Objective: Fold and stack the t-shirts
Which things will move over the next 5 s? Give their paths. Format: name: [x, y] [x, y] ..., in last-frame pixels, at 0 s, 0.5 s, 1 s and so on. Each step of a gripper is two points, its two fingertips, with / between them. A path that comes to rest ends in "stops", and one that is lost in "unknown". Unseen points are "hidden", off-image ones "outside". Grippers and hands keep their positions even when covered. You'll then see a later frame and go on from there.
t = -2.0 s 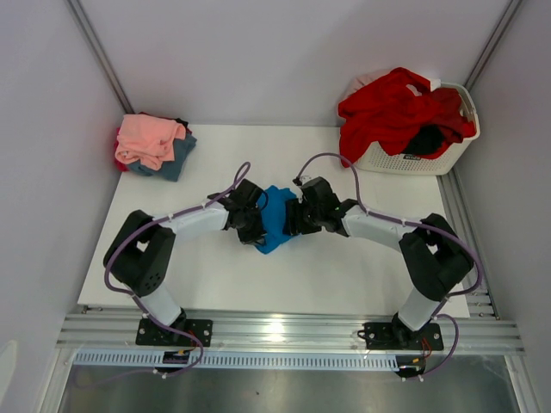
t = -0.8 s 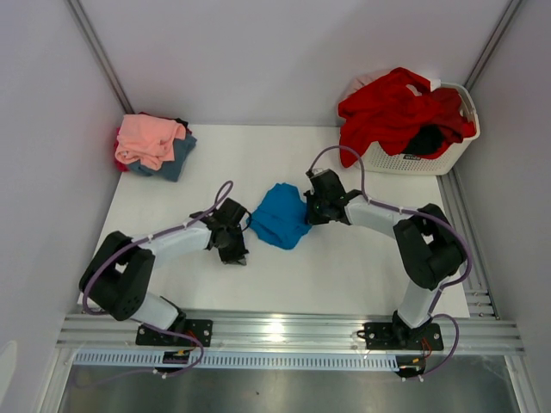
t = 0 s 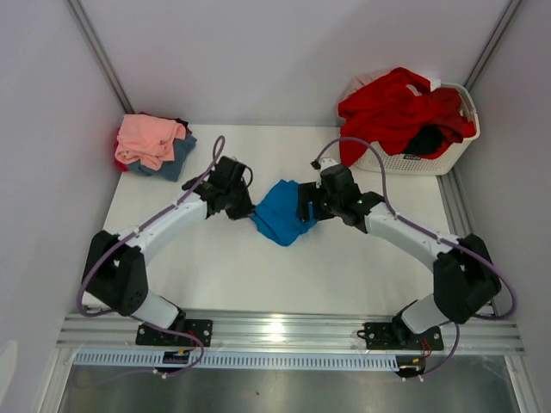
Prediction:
blue t-shirt: [283, 213] [282, 213] [281, 218] [279, 226] [279, 234] [279, 236] [278, 237] [275, 240] [267, 244] stops
robot's left gripper: [254, 214]/[254, 214] [274, 188]/[275, 188] [270, 202]/[272, 202] [266, 240]/[267, 239] [249, 243]/[250, 242] [274, 234]/[274, 234] [293, 254]/[293, 254] [277, 263]/[277, 263] [264, 253]/[264, 253] [233, 290]/[254, 277] [241, 281]/[258, 266]
robot's right gripper: [298, 213]/[320, 209] [309, 236]/[319, 236] [306, 245]/[310, 245] [298, 223]/[300, 223] [314, 222]/[317, 222] [304, 213]/[307, 213] [299, 233]/[300, 233] [324, 233]/[325, 233] [326, 231]/[332, 231] [302, 221]/[318, 221] [291, 215]/[307, 215]

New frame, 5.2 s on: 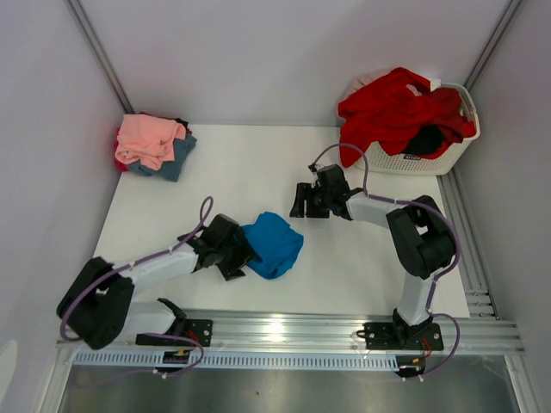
blue t-shirt: [268, 245] [268, 233] [259, 221] [250, 200] [246, 177] [214, 147] [178, 121] [142, 122] stops
robot's left gripper: [244, 273]/[260, 260] [264, 247]/[264, 247] [246, 232]/[246, 232] [236, 220]/[237, 220] [241, 175]/[242, 175] [230, 132]/[231, 132] [164, 113]/[164, 113] [120, 133]/[121, 133] [129, 142]/[137, 132] [129, 118]/[146, 103] [178, 148]/[206, 149]
robot's right gripper: [291, 214]/[306, 215] [292, 215]/[308, 215] [293, 223]/[305, 224] [285, 233]/[297, 232] [292, 235]/[304, 235] [298, 241]/[310, 241] [300, 256]/[313, 255] [291, 267]/[305, 265] [286, 259]/[303, 256] [286, 260]/[303, 256] [293, 227]/[311, 222]

